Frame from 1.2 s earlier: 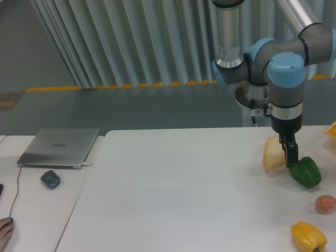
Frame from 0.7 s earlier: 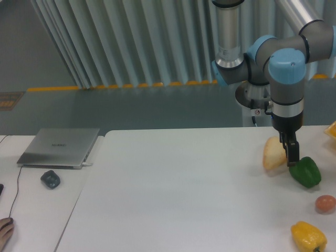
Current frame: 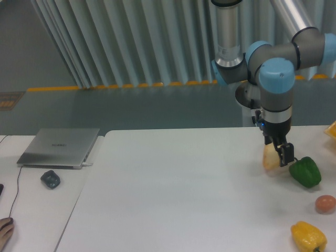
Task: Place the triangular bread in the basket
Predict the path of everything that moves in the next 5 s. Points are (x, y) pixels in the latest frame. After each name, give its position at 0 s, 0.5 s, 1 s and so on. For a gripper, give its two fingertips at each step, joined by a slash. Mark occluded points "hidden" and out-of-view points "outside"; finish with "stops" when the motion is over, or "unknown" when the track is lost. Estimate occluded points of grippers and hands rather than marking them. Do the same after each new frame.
triangular bread slice: (277, 153) (277, 153) (277, 153) (277, 153) (278, 153) (280, 153) (291, 140) (319, 123) hidden hidden hidden
gripper: (283, 164)/(268, 145) (279, 165)/(262, 146) (273, 170)/(259, 152) (277, 172)/(262, 153) (273, 166)/(269, 160) (273, 163)/(273, 163) (284, 143)/(284, 143) (320, 125)/(320, 125) outside outside outside

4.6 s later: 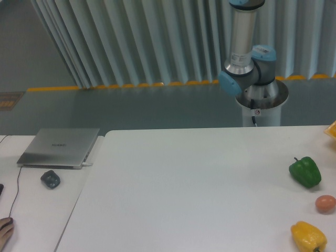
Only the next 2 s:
gripper: outside outside outside outside outside/(330, 128)

